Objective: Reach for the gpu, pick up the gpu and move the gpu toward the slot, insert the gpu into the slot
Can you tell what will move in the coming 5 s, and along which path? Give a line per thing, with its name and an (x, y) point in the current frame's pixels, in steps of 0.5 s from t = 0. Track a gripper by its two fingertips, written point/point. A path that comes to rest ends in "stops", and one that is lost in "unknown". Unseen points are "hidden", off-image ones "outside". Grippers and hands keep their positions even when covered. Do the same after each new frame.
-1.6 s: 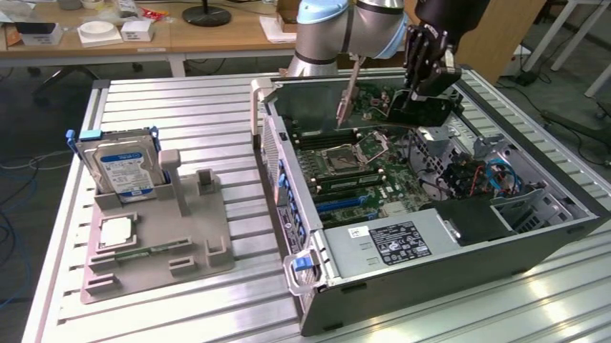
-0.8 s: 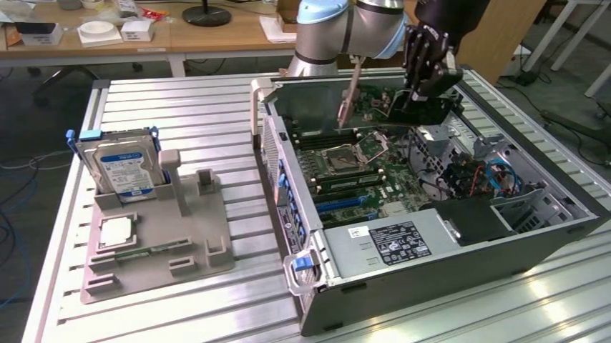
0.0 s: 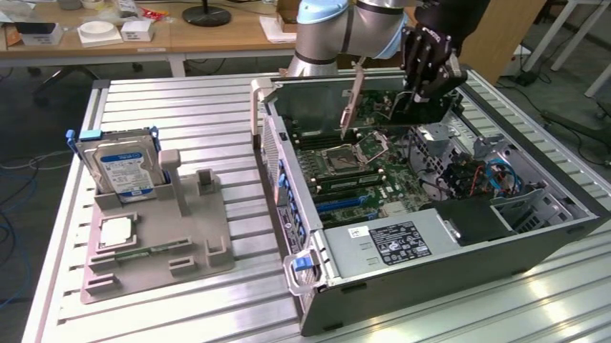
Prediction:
graphics card: (396, 106) (396, 109) (395, 112) (394, 116) (392, 120) (389, 124) (384, 126) (379, 128) (375, 131) (371, 133) (369, 135)
gripper: (404, 107)/(409, 114) (404, 109)/(409, 116) (402, 113)/(406, 120) (401, 117)/(405, 124) (399, 121)/(403, 128) (397, 126)/(401, 133) (390, 129)/(394, 136) (387, 130)/(392, 137) (383, 132)/(388, 139) (380, 135)/(385, 142) (379, 137)/(384, 144)

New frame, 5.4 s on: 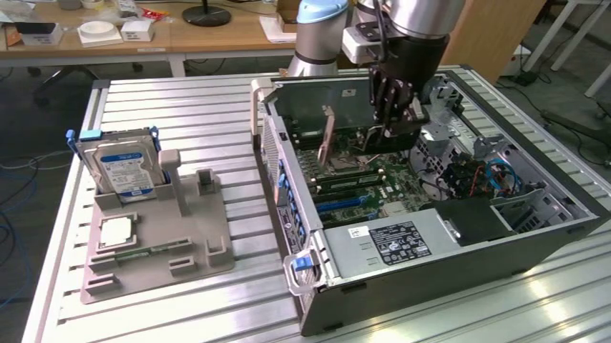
graphics card: (368, 136) (365, 139) (362, 142) (362, 144) (361, 147) (360, 149) (359, 152) (357, 155) (356, 156) stops
gripper: (377, 139)/(381, 146) (374, 141)/(378, 148) (371, 143)/(376, 151) (370, 146)/(374, 153) (369, 147)/(373, 154) (369, 150)/(373, 157) (367, 154)/(371, 161) (365, 156)/(369, 163) (365, 157)/(368, 164) (363, 159)/(367, 166) (361, 160)/(364, 168)

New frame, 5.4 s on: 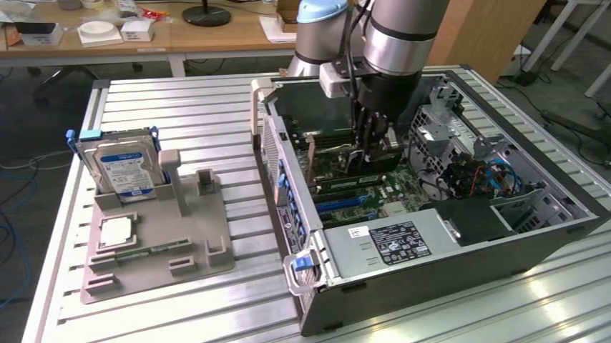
graphics card: (353, 161) (353, 162) (353, 163) (352, 165) (352, 167) (351, 169) (350, 170) stops
gripper: (360, 161)/(363, 169) (360, 163)/(363, 171) (359, 165)/(363, 172) (358, 166)/(362, 174) (357, 168)/(361, 176) (356, 170)/(360, 178) stops

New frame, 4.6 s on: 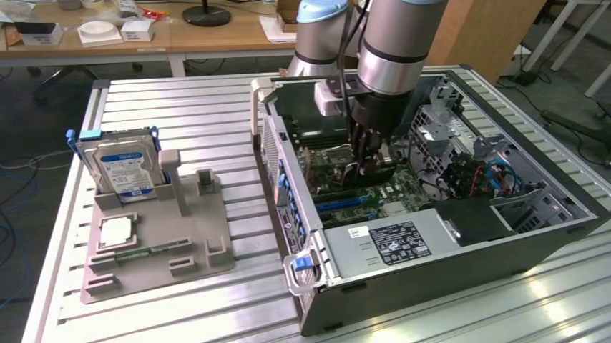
graphics card: (349, 172) (349, 174) (348, 175) (347, 177) (346, 178) (345, 180) (344, 182) (343, 184) stops
gripper: (355, 173)/(358, 181) (355, 174)/(358, 182) (355, 176)/(358, 184) (354, 178)/(358, 185) (352, 180)/(355, 187) (350, 182)/(353, 189) (349, 183)/(352, 191) (349, 185)/(352, 192) stops

